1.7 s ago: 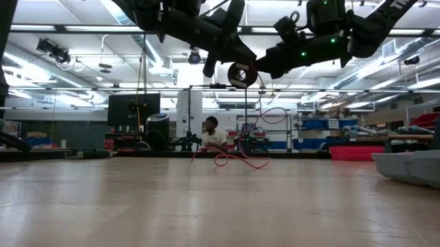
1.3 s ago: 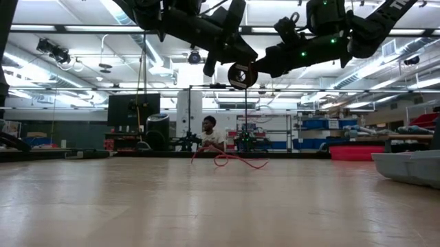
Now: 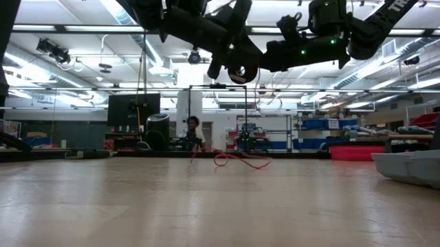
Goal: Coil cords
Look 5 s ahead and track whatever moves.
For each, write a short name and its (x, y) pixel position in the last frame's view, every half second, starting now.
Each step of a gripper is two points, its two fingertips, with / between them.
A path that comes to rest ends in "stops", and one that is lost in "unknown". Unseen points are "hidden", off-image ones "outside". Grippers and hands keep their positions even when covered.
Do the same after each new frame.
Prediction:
black wire spool: (243, 70) (242, 69) (242, 67) (242, 66) (242, 65) (243, 62) (243, 60) (242, 62) (241, 65) (241, 68) (242, 76)
red cord: (243, 134) (243, 133) (244, 133) (245, 132) (245, 132) (245, 132) (244, 132) (241, 136) (228, 141) (218, 142) (231, 143)
robot's left gripper: (262, 62)/(266, 57) (261, 70)/(265, 65) (253, 76)/(258, 73) (248, 91)/(252, 88) (250, 100)/(255, 98) (248, 94)/(255, 93) (250, 92)/(256, 90) (249, 99)/(249, 99) (221, 103)/(221, 103) (210, 97)/(210, 97) (216, 80)/(216, 80)

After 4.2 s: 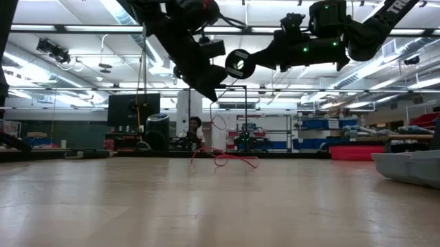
black wire spool: (240, 64) (241, 71) (243, 80) (250, 82) (252, 77) (251, 71) (248, 64) (249, 64) (240, 74) (237, 69) (236, 61)
red cord: (219, 140) (217, 144) (240, 143) (247, 141) (248, 140) (248, 138) (248, 134) (249, 134) (243, 137) (242, 136) (241, 134)
robot's left gripper: (216, 101)/(216, 101) (206, 90)/(206, 90) (220, 80)/(220, 80) (227, 74)/(227, 74) (231, 78)/(234, 77) (234, 72)/(237, 70) (237, 68)/(239, 66) (240, 64)/(240, 64) (232, 74)/(232, 74) (223, 73)/(223, 73) (228, 63)/(228, 63)
robot's right gripper: (246, 58)/(247, 58) (247, 64)/(247, 64) (247, 71)/(247, 71) (252, 74)/(252, 74) (259, 71)/(259, 71) (254, 69)/(254, 69) (250, 60)/(250, 60) (250, 58)/(249, 59) (261, 74)/(261, 75) (258, 84)/(258, 83) (258, 83)/(258, 80)

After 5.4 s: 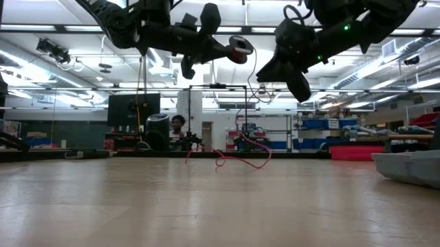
black wire spool: (239, 49) (241, 46) (243, 42) (245, 37) (247, 31) (249, 21) (247, 26) (245, 30) (244, 35) (244, 39) (244, 40)
red cord: (241, 128) (241, 127) (241, 126) (241, 124) (241, 123) (240, 121) (236, 120) (233, 118) (230, 117) (228, 117) (226, 128)
robot's left gripper: (231, 52)/(231, 52) (231, 51)/(231, 51) (234, 44)/(234, 44) (236, 40)/(236, 40) (239, 29)/(239, 29) (240, 27)/(240, 27) (240, 27)/(240, 27) (236, 34)/(236, 33) (236, 43)/(236, 43) stops
robot's right gripper: (258, 79)/(258, 76) (262, 86)/(262, 82) (258, 84)/(259, 78) (258, 84)/(257, 76) (257, 85)/(256, 78) (255, 83)/(253, 75) (255, 82)/(254, 78) (251, 73)/(251, 73) (245, 56)/(245, 56) (243, 54)/(243, 54) (224, 70)/(225, 68)

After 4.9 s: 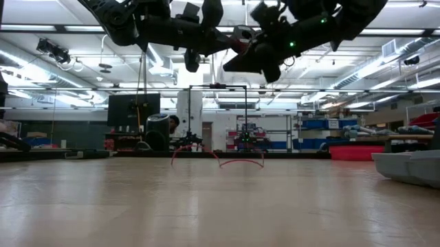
black wire spool: (243, 40) (245, 38) (252, 25) (254, 21) (252, 26) (254, 23) (252, 13) (242, 8) (244, 16) (257, 37) (242, 36)
red cord: (225, 126) (228, 136) (236, 136) (240, 134) (240, 136) (240, 136) (239, 133) (235, 129) (229, 128) (225, 127) (229, 127)
robot's left gripper: (235, 43)/(236, 43) (237, 42)/(237, 42) (244, 25)/(244, 25) (245, 24)/(245, 24) (244, 28)/(244, 28) (244, 33)/(244, 31) (243, 44)/(245, 37) (247, 51)/(250, 43) (244, 61)/(244, 61) (230, 46)/(230, 46) (236, 26)/(236, 26)
robot's right gripper: (226, 67)/(226, 66) (239, 71)/(240, 69) (272, 34)/(272, 33) (272, 21)/(272, 23) (260, 19)/(260, 20) (259, 24)/(259, 24) (262, 1)/(262, 1) (247, 5)/(247, 5) (246, 3)/(246, 3) (269, 33)/(269, 33) (255, 41)/(255, 41)

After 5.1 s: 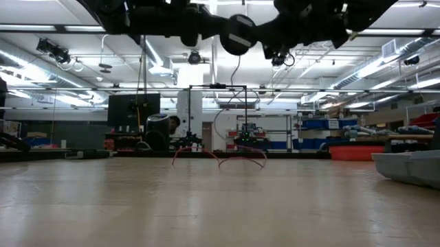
black wire spool: (238, 34) (234, 20) (231, 6) hidden hidden hidden hidden hidden hidden hidden (239, 13)
red cord: (230, 128) (233, 124) (237, 121) (246, 120) (255, 120) (262, 119) (262, 116) (261, 114) (261, 116) (261, 117) (249, 124)
robot's left gripper: (237, 24)/(237, 24) (244, 19)/(244, 19) (245, 25)/(245, 21) (251, 15)/(250, 10) (252, 15)/(251, 10) (252, 23)/(252, 18) (251, 24)/(252, 20) (250, 10)/(251, 5) (251, 11)/(253, 6) (258, 23)/(258, 23) (243, 42)/(243, 42)
robot's right gripper: (251, 34)/(251, 34) (245, 16)/(245, 16) (245, 7)/(245, 7) outside outside outside outside outside outside outside outside

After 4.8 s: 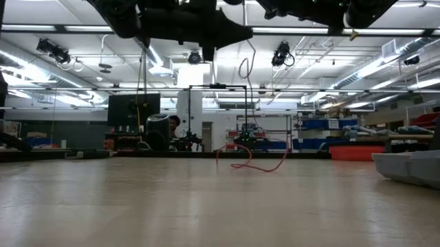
black wire spool: (234, 1) (247, 32) (250, 51) (251, 55) (253, 44) (256, 22) (259, 1) hidden hidden hidden hidden
red cord: (254, 121) (241, 130) (235, 131) (234, 131) (239, 129) (242, 126) (243, 122) (244, 113) (247, 108) stops
robot's left gripper: (253, 35)/(253, 35) (236, 49)/(236, 49) (238, 43)/(238, 44) (245, 43)/(246, 45) (252, 39)/(253, 43) (257, 26)/(258, 29) (249, 34)/(250, 37) (249, 32)/(251, 33) (234, 13)/(236, 14) (238, 8)/(239, 6) (244, 9)/(245, 5)
robot's right gripper: outside (257, 23)/(256, 23) (260, 46)/(260, 46) (260, 48)/(260, 48) (262, 43)/(262, 43) (266, 18)/(266, 18) outside outside outside outside outside

